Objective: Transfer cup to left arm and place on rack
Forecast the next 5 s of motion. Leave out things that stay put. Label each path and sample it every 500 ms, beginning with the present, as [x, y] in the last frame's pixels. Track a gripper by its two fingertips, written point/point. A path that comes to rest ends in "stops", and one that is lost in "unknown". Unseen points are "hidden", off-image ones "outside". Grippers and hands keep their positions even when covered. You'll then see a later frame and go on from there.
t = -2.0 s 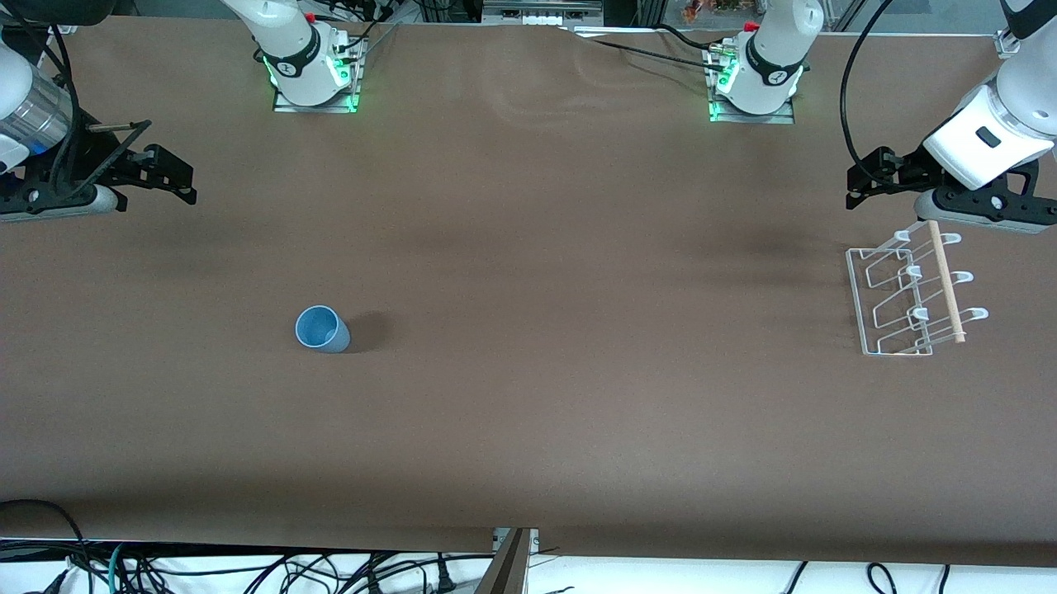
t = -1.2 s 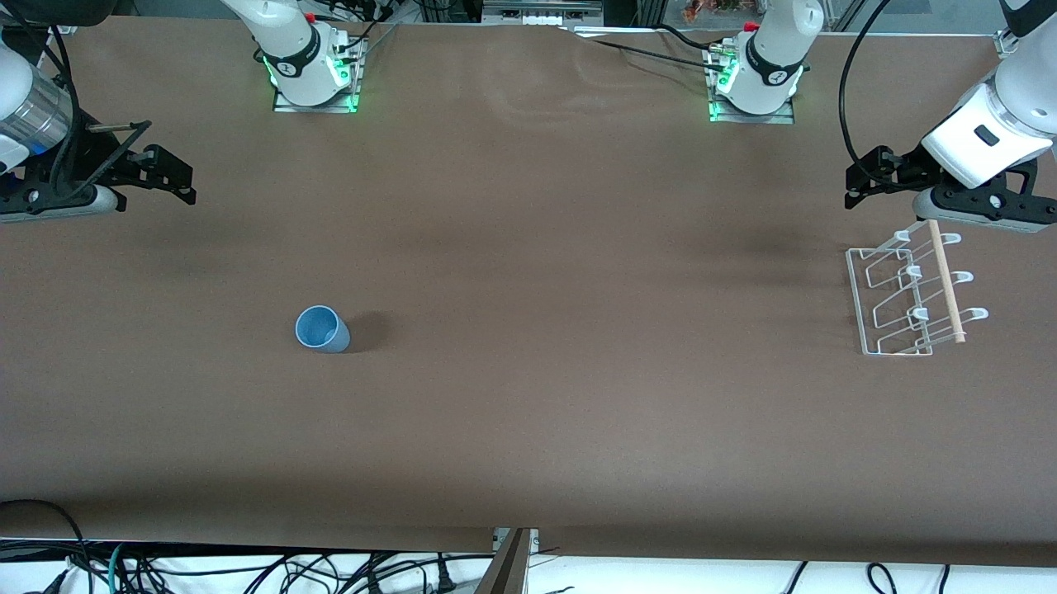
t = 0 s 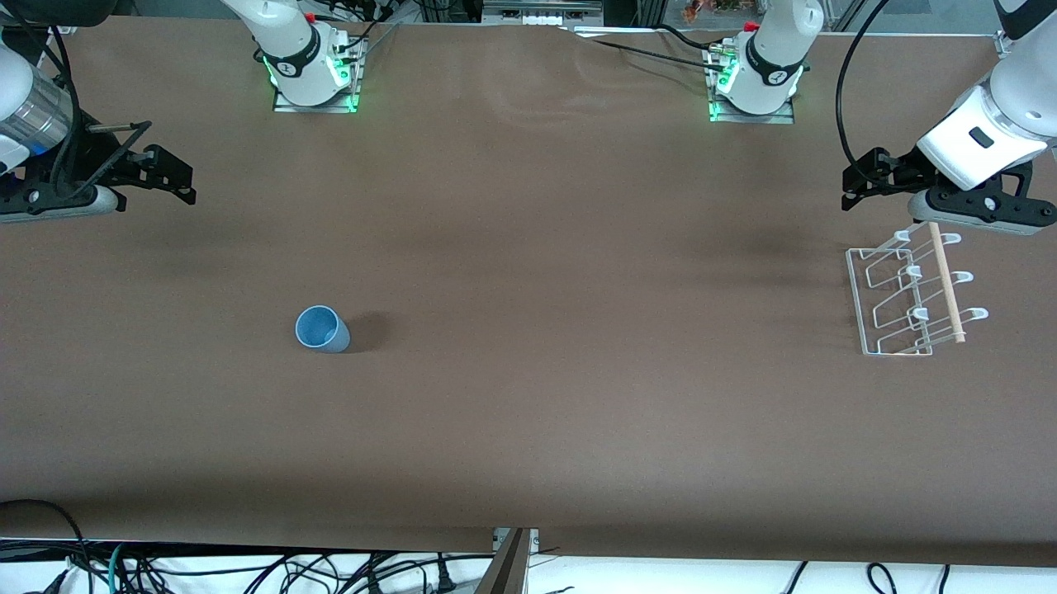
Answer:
blue cup: [322, 328] [322, 328] [322, 328] [322, 328] [322, 328] [322, 328] [322, 328] [322, 328] [324, 328] [334, 332] [375, 322]
robot's right gripper: [127, 206]/[190, 200] [129, 208]/[192, 202] [135, 212]/[197, 205] [178, 246]/[233, 238] [227, 292]/[275, 281] [256, 334]/[302, 324] [272, 344]/[317, 335] [275, 343]/[319, 333] [299, 337]/[324, 332] [311, 335]/[313, 335] [343, 327]/[345, 327]

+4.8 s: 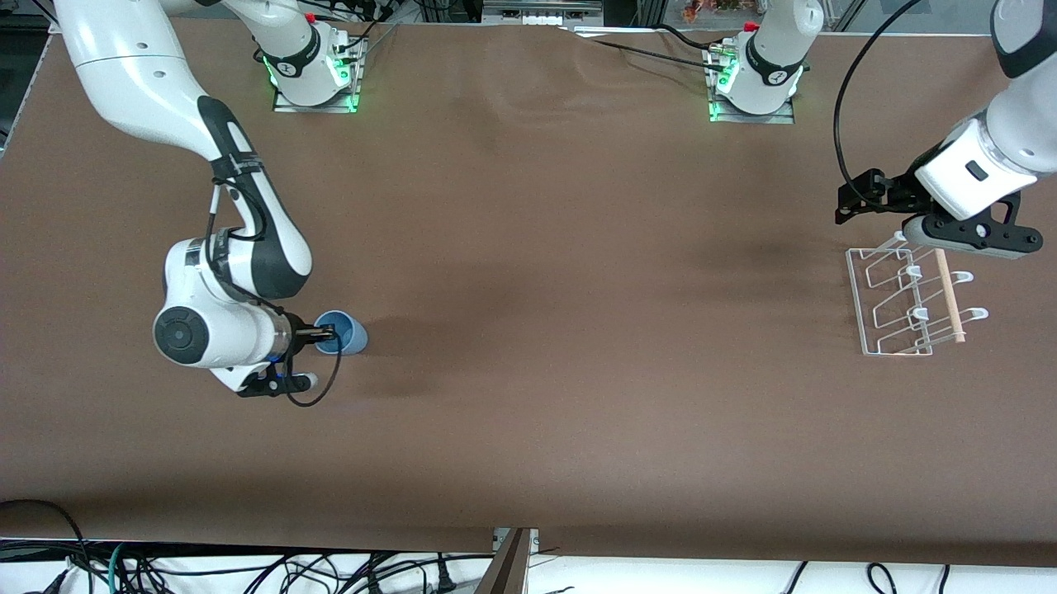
blue cup: [340, 333] [440, 302] [537, 271] [588, 247] [613, 236] [615, 237] [618, 238] [621, 239] [624, 239] [662, 247] [709, 257]
robot's left gripper: [838, 217]/[899, 227] [824, 204]/[880, 219] [762, 211]/[802, 250] [700, 219]/[720, 270] [672, 218]/[677, 273] [632, 222]/[635, 276] [622, 229]/[621, 269] [622, 229]/[622, 270] [628, 225]/[626, 265] [664, 236]/[666, 274] [727, 241]/[735, 280]
robot's right gripper: [321, 335]/[323, 334] [407, 301]/[409, 301] [526, 263]/[529, 264] [583, 232]/[585, 233] [593, 228]/[595, 229] [594, 230]/[596, 231] [594, 233]/[596, 234] [581, 242]/[593, 247] [476, 253]/[516, 275] [306, 260]/[354, 286] [219, 281]/[270, 303]

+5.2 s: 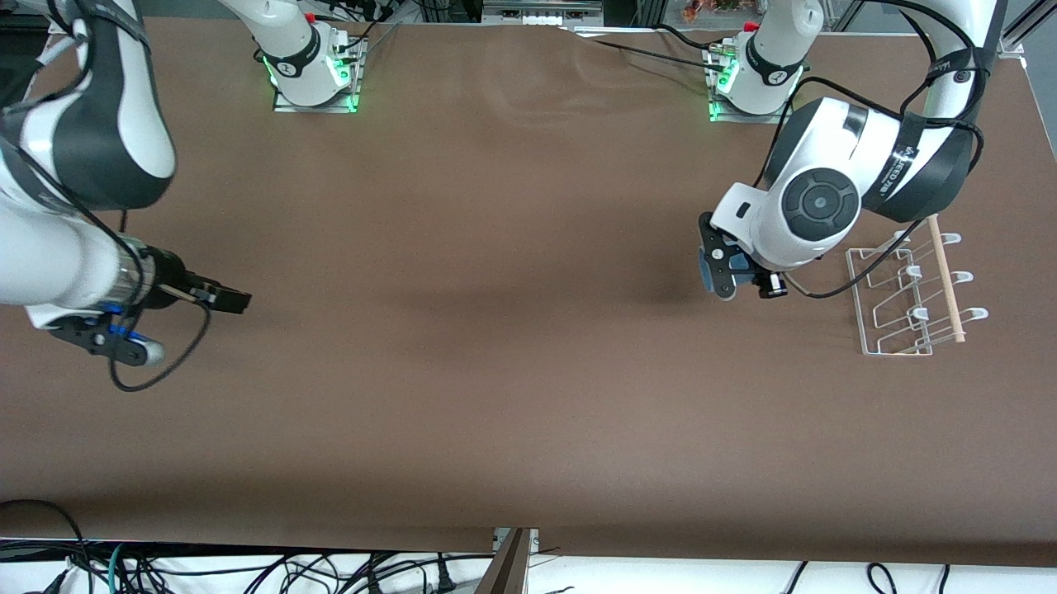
blue cup: [727, 261] [815, 254] [882, 246] [917, 249] [939, 249] [943, 254] [938, 259] [891, 281] stops
robot's left gripper: [750, 240]/[761, 278] [831, 219]/[851, 254] [885, 226]/[903, 262] [921, 231]/[936, 268] [940, 231]/[956, 267] [944, 237]/[960, 272] [939, 241]/[955, 276] [933, 238]/[954, 282] [887, 225]/[924, 263] [832, 232]/[885, 255] [848, 247]/[909, 262]
robot's right gripper: [191, 279]/[243, 299] [151, 251]/[206, 265] [140, 226]/[197, 226] [135, 211]/[193, 207] [140, 210]/[197, 204] [156, 211]/[214, 202] [162, 213]/[220, 203] [140, 223]/[202, 215] [140, 226]/[203, 217] [144, 226]/[207, 216] [149, 228]/[213, 217]

